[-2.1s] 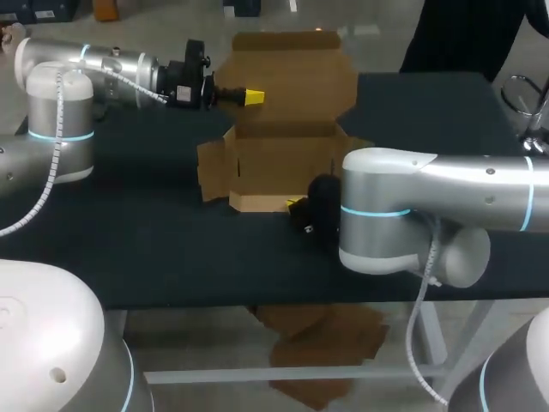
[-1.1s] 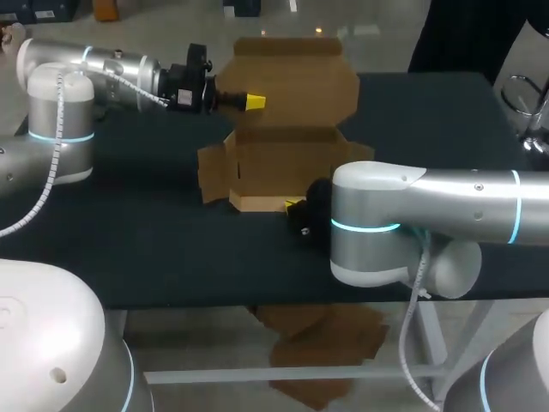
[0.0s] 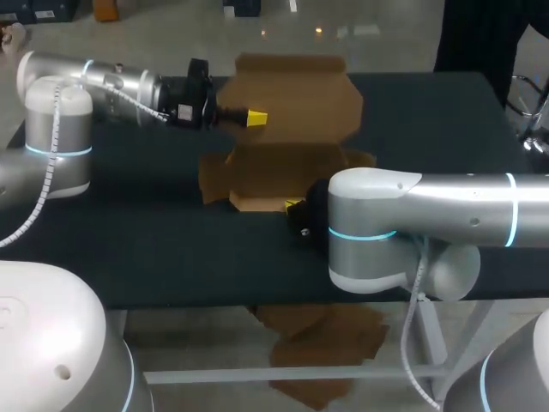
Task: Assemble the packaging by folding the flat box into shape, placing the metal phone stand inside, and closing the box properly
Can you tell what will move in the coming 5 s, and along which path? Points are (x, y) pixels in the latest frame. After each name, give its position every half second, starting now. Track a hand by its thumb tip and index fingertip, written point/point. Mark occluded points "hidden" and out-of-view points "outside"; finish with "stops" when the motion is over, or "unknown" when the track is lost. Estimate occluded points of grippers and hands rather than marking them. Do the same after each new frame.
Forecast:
blue and white hockey stick: hidden hidden hidden hidden hidden (537, 8) (533, 13) (533, 17) (532, 21) hidden (461, 120)
robot's left gripper: (259, 117) (258, 127) (258, 135) (259, 139) stops
robot's right gripper: (292, 208) (292, 208) (292, 208) (292, 207) (292, 207) (292, 207) (292, 207) (290, 208) (300, 217) (321, 230) (345, 234)

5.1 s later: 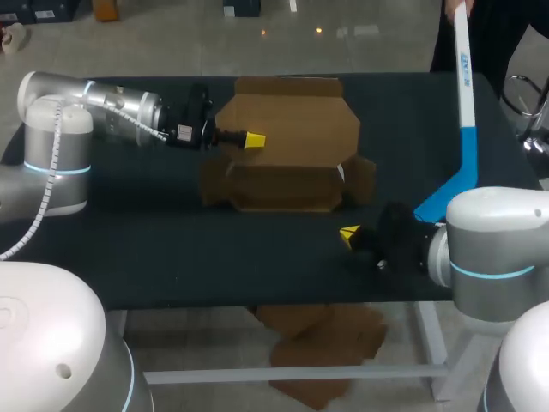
brown cardboard box: (287, 144) (287, 144) (287, 137) (287, 133) (287, 134) (287, 135) (287, 135) (287, 135) (288, 129) (287, 127) (284, 131)
blue and white hockey stick: (461, 120) (419, 148) (410, 118) hidden hidden hidden hidden hidden hidden hidden hidden
black cloth: hidden hidden hidden hidden hidden hidden hidden hidden (470, 45) (458, 37) (437, 24)
human hand: (468, 15)/(451, 22) (506, 50)/(492, 62) (515, 50)/(497, 53) outside outside outside outside outside outside outside outside
robot's left gripper: (257, 139) (257, 139) (257, 141) (257, 141) (257, 141) (257, 141) (257, 141) (257, 141) (259, 134) (257, 122) (251, 123)
robot's right gripper: (349, 234) (370, 236) (384, 232) (389, 227) (388, 215) (386, 209) (389, 207) (387, 208) (382, 214) (377, 216) (371, 217)

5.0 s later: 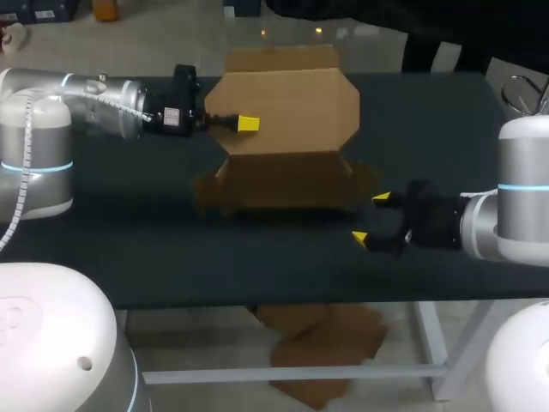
brown cardboard box: (284, 131) (282, 145) (283, 143) (284, 144) (283, 146) (283, 150) stops
black cloth: (437, 24) (433, 23) (412, 36) (425, 41) (462, 26) (450, 27) (425, 37) (425, 41) (409, 39) (381, 39) (369, 37)
robot's left gripper: (251, 123) (249, 127) (249, 123) (252, 122) (250, 126) (252, 133) (251, 138) (250, 133) (250, 132) (249, 133) (249, 136)
robot's right gripper: (371, 217) (366, 220) (367, 221) (365, 220) (361, 218) (358, 217) (355, 213) (332, 216) (310, 221) (295, 224) (289, 223)

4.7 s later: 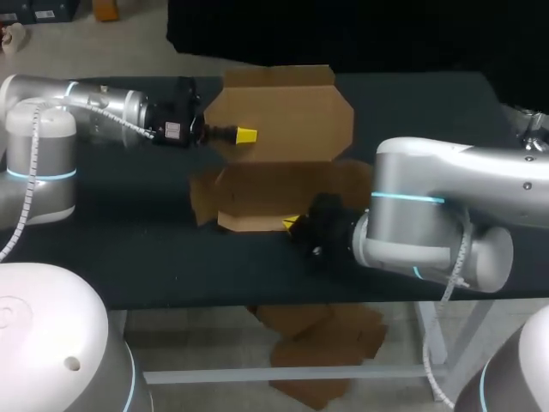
brown cardboard box: (280, 150) (280, 153) (280, 157) (280, 159) (280, 162) stops
robot's left gripper: (248, 134) (249, 137) (248, 144) (248, 152) (248, 158) stops
robot's right gripper: (291, 224) (289, 223) (289, 224) (289, 224) (289, 224) (289, 224) (289, 224) (289, 224) (289, 224) (291, 225) (310, 235)

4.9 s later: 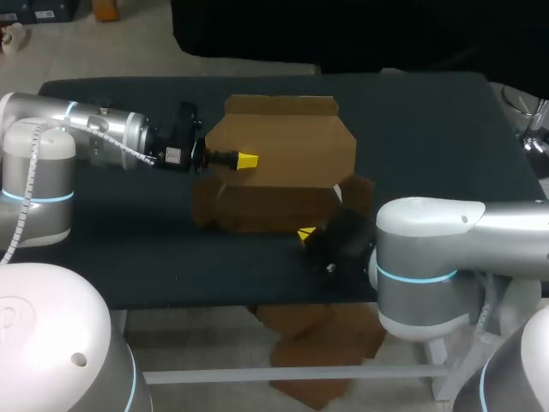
black cloth: (367, 36) (367, 35) (366, 35) (365, 33) (364, 33) (362, 34) (366, 36) (369, 37) (360, 33) (336, 37) (323, 41)
robot's right gripper: (307, 235) (333, 231) (357, 232) (376, 239) (379, 239) (370, 240) (361, 234) (354, 231) (352, 229) (346, 225) (330, 216)

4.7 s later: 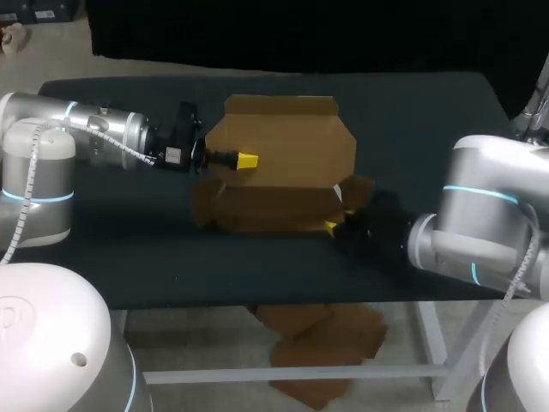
black cloth: (324, 39) (322, 41) (321, 43) (321, 44) (330, 41) (327, 34) (320, 38) (312, 46) (310, 47) (307, 46) (312, 46)
robot's right gripper: (341, 221) (325, 214) (329, 215) (339, 221) (357, 223) (382, 223) (391, 209) (374, 199) (364, 200) (361, 207) (351, 210)

